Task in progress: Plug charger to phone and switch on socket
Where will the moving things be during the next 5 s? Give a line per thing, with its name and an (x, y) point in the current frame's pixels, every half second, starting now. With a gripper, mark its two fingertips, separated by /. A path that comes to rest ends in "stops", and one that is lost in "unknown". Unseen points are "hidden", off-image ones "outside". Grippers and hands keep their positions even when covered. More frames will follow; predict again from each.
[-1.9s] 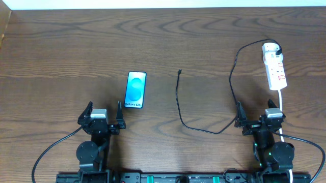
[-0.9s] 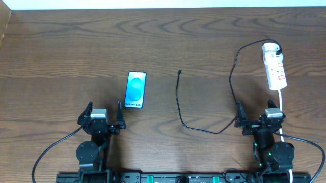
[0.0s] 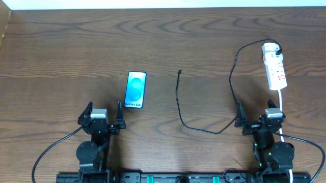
robot's left gripper: (93, 103)/(119, 103) (93, 103)/(119, 103) (93, 103)/(119, 103) (93, 103)/(119, 103) (93, 103)/(119, 103) (93, 104)/(119, 104) (91, 95)/(118, 96) (96, 75)/(122, 78) (114, 64)/(138, 67) (119, 65)/(142, 69) (121, 77)/(143, 78)

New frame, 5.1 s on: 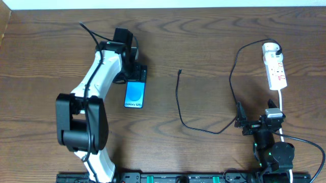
robot's left gripper: (122, 78)/(143, 79) (125, 84)/(146, 85) (125, 85)/(146, 86) (125, 89)/(146, 90) (125, 89)/(146, 90) (125, 90)/(146, 90) (126, 91)/(145, 91) (127, 91)/(145, 91) (127, 91)/(145, 91) (128, 91)/(144, 91) (127, 92)/(143, 92)

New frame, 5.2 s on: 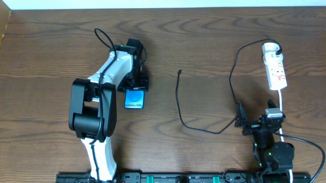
blue-screen smartphone: (135, 89) (140, 86) (146, 81) (151, 73) (152, 66) (154, 64) (154, 64) (155, 64) (155, 63) (153, 65) (145, 70)
robot's left gripper: (128, 92)/(143, 92) (131, 89)/(146, 87) (140, 84)/(153, 78) (149, 76)/(158, 67) (149, 71)/(154, 58) (152, 70)/(156, 55) (154, 70)/(156, 53) (154, 70)/(156, 52) (155, 71)/(155, 52) (154, 71)/(155, 52) (142, 76)/(147, 60)

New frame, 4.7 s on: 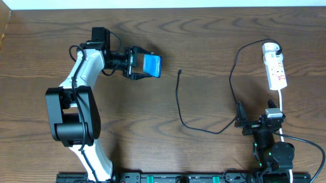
blue-screen smartphone: (152, 66) (141, 72) (137, 76) (137, 76) (144, 78) (149, 79) (152, 79) (152, 79) (154, 77) (173, 50) (174, 38)
robot's left gripper: (151, 73)/(153, 55) (135, 81)/(141, 65) (132, 83)/(139, 68) (131, 83)/(139, 68) (139, 84)/(147, 69) (144, 85)/(152, 70) (149, 86)/(157, 71) (148, 85)/(157, 71) (151, 83)/(158, 70) (157, 62)/(161, 49) (164, 42)/(165, 30)
robot's right gripper: (239, 103)/(267, 101) (239, 103)/(268, 100) (228, 104)/(253, 98) (203, 72)/(220, 66) (172, 68)/(185, 71) (156, 82)/(168, 83) (155, 79)/(164, 81) (153, 76)/(156, 77) (154, 75)/(154, 75) (177, 47)/(177, 47) (180, 34)/(180, 34)

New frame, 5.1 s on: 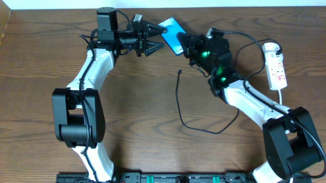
blue-screen smartphone: (174, 36) (164, 41) (165, 39) (164, 38) (153, 36) (136, 39) (137, 40) (137, 40) (137, 40) (137, 36) (137, 33)
robot's left gripper: (164, 42)/(165, 29) (163, 36)/(164, 28) (168, 35)/(169, 30) (169, 33)/(169, 32) (155, 30)/(155, 29) (140, 35)/(140, 34) (140, 35)/(140, 34) (139, 35)/(139, 34) (139, 35)/(139, 34) (140, 35)/(140, 34) (140, 27)/(140, 26)
robot's right gripper: (178, 35)/(178, 35) (168, 39)/(168, 39) (169, 38)/(169, 38) (169, 36)/(169, 39) (172, 40)/(175, 49) (180, 71)/(189, 75) (174, 64)/(181, 66) (175, 72)/(178, 74) (171, 74)/(171, 74) (180, 61)/(180, 61) (171, 71)/(171, 71)

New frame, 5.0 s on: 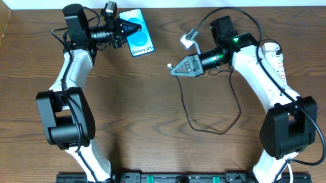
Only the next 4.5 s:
blue-screen smartphone: (137, 33) (135, 19) (135, 20) (135, 21) (135, 19) (133, 13) (132, 13) (136, 15) (138, 16) (140, 17)
black charger cable: (226, 89) (212, 77) (211, 76) (210, 76) (210, 75) stops
robot's left gripper: (140, 27)/(140, 26) (137, 9)/(137, 8) (137, 9)/(137, 8) (138, 11)/(138, 10) (139, 11)/(139, 10) outside (134, 1)/(134, 1) (138, 2)/(138, 2) (140, 3)/(140, 3) (140, 4)/(140, 3)
robot's right gripper: (171, 71)/(171, 71) (150, 57)/(150, 57) (147, 56)/(147, 56) (147, 56)/(147, 56) (147, 54)/(147, 54) (147, 50)/(147, 50) (151, 45)/(151, 45) stops

